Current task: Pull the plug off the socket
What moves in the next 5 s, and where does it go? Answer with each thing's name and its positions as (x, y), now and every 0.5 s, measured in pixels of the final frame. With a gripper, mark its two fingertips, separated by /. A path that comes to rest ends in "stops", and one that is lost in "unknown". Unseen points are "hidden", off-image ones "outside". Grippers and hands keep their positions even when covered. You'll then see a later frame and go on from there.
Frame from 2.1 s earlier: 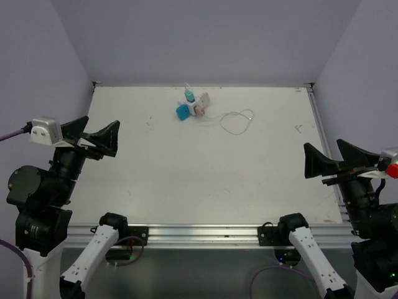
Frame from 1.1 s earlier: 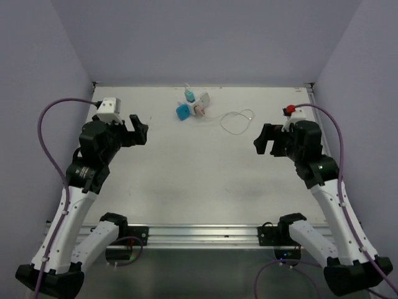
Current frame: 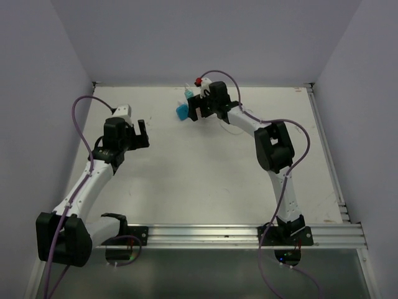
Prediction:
blue square plug: (183, 112) (183, 112) (184, 113) (189, 124) (203, 148) (214, 160) (215, 162) (216, 163) (218, 164) (217, 164) (213, 164)
teal charger plug with white cable: (190, 96) (189, 96) (190, 97) (196, 108) (211, 131) (220, 141) (224, 143) (225, 145) (226, 146) (225, 146) (229, 145)
white cube socket: (193, 107) (194, 107) (194, 107) (200, 119) (215, 144) (226, 154) (229, 157) stops
pink plug: (200, 111) (199, 111) (199, 110) hidden (226, 155) hidden hidden hidden hidden hidden hidden
robot's left gripper: (126, 140)/(147, 137) (126, 140)/(147, 138) (126, 140)/(148, 138) (127, 140)/(148, 138) (137, 141)/(157, 140) (171, 157)/(188, 161) (190, 166)/(204, 167) (205, 165)/(217, 166) (214, 164)/(221, 165) (217, 166)/(219, 166) (213, 168)/(215, 168)
robot's right gripper: (189, 115)/(204, 108) (188, 110)/(202, 103) (190, 108)/(200, 103) (195, 121)/(205, 115) (210, 146)/(222, 141) (223, 154)/(235, 148) (224, 156)/(236, 151) (226, 159)/(238, 154) stops

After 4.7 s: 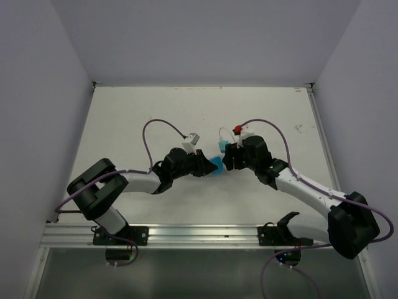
blue square plug: (216, 165) (211, 163) (186, 154) (164, 139) (161, 134) stops
teal charger plug with white cable: (224, 146) (234, 145) (237, 145) (235, 146) (235, 147) (236, 149) (237, 152) (236, 154) (236, 154) (236, 154) hidden
robot's left gripper: (215, 167)/(217, 167) (210, 166)/(212, 166) (185, 156)/(187, 155) (160, 139)/(162, 137) (159, 137)/(165, 130) (146, 139)/(158, 128) (129, 137)/(148, 132) (131, 149)/(150, 144) stops
robot's right gripper: (224, 159)/(237, 155) (233, 158)/(247, 155) (234, 159)/(247, 156) (232, 161)/(245, 157) (231, 162)/(244, 158) (232, 164)/(245, 160) (233, 166)/(246, 162) (230, 170)/(249, 165) (228, 163)/(248, 158) (230, 157)/(249, 151) (229, 158)/(244, 153)

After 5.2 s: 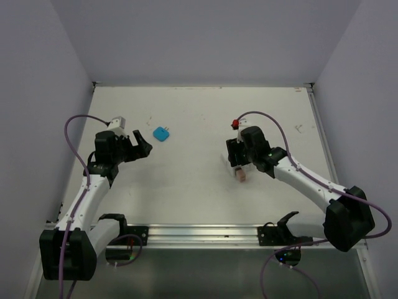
white cube socket: (232, 164) (230, 164) (218, 167) (207, 169) (205, 169) (205, 168) (203, 168) (203, 168) (202, 168) stops
pink plug: (241, 176) (239, 174) (228, 179) (217, 180) (215, 180) (215, 179) (214, 180) stops
robot's left gripper: (133, 151)/(151, 147) (134, 154)/(152, 149) (169, 171)/(181, 161) (189, 176)/(198, 165) (196, 176)/(205, 166) (202, 174)/(208, 166) (201, 177)/(209, 168) (201, 178)/(207, 169) (202, 176)/(206, 169) (200, 176)/(204, 168) (200, 178)/(205, 170)
robot's right gripper: (229, 158)/(242, 154) (231, 155)/(236, 154) (219, 160)/(224, 158) (208, 162)/(213, 160) stops

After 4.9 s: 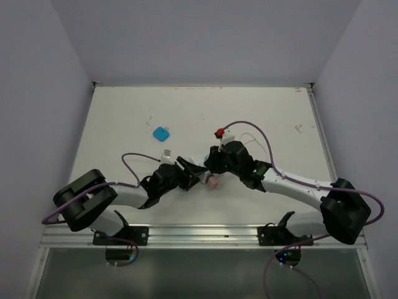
teal charger plug with white cable: (209, 160) (210, 161) (211, 147) (238, 122) (245, 122) (246, 123) (246, 124) hidden hidden (246, 125) (246, 125)
pink plug: (213, 182) (213, 184) (206, 183) (207, 187) stops
white plug: hidden (220, 173) (220, 174) (212, 171) (206, 172) (205, 173) (205, 173) (205, 173) (205, 173) hidden hidden
robot's left gripper: (200, 177)/(205, 169) (200, 179)/(205, 171) (196, 180)/(201, 171) (190, 183)/(190, 183) (187, 182)/(189, 180) (177, 178)/(187, 173) (174, 176)/(188, 171) (173, 177)/(188, 173) (170, 183)/(185, 178) (167, 184)/(183, 179) (167, 185)/(182, 179)
robot's right gripper: (205, 163)/(211, 161) (207, 163)/(212, 161) (208, 149)/(214, 147) (235, 122)/(241, 123) (245, 121)/(250, 122) (239, 119)/(253, 124) (249, 121)/(269, 127) (234, 139)/(254, 134) (212, 173)/(222, 154) (205, 177)/(209, 161) (205, 180)/(207, 164)

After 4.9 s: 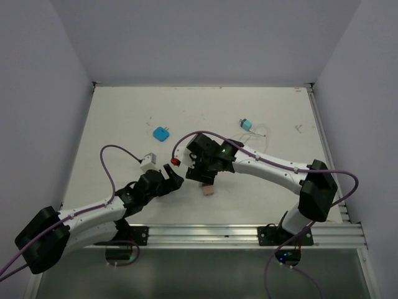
pink plug: (208, 189) (205, 187) (202, 186) (199, 185) (198, 185) (198, 185) (198, 186) (197, 186) (195, 186) (191, 187) (189, 187)
robot's left gripper: (167, 185)/(182, 179) (167, 185)/(182, 179) (171, 186)/(186, 180) (180, 184)/(193, 177) (184, 181)/(197, 174) (180, 182)/(192, 174) (179, 182)/(192, 175) (181, 183)/(193, 175) (184, 185)/(195, 175) (186, 184)/(196, 174) (188, 182)/(195, 175)
robot's right gripper: (204, 179)/(207, 163) (206, 174)/(207, 167) (206, 173)/(208, 169) (205, 171)/(207, 168) (206, 172)/(208, 168) (204, 179)/(209, 170) (200, 176)/(205, 168) (202, 174)/(204, 171) (202, 175)/(204, 172) (199, 175)/(202, 172) (199, 175)/(201, 173)

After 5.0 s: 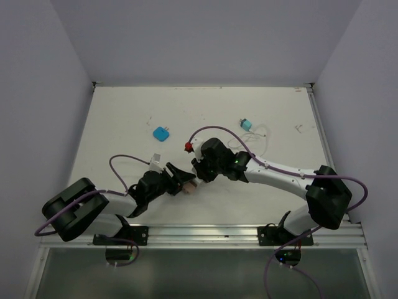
white plug: (199, 171) (198, 170) (198, 169) (198, 170) (198, 170) (198, 170) (200, 166) (209, 151) (214, 136) (212, 132) (211, 133)
robot's right gripper: (199, 175)/(201, 173) (198, 176)/(200, 173) (198, 174)/(200, 172) (198, 175)/(200, 172) (198, 175)/(201, 173) (199, 175)/(201, 173) (200, 174)/(202, 172) (204, 157)/(207, 154) (217, 139)/(220, 139) (206, 129)/(208, 130) (207, 128)/(221, 133)

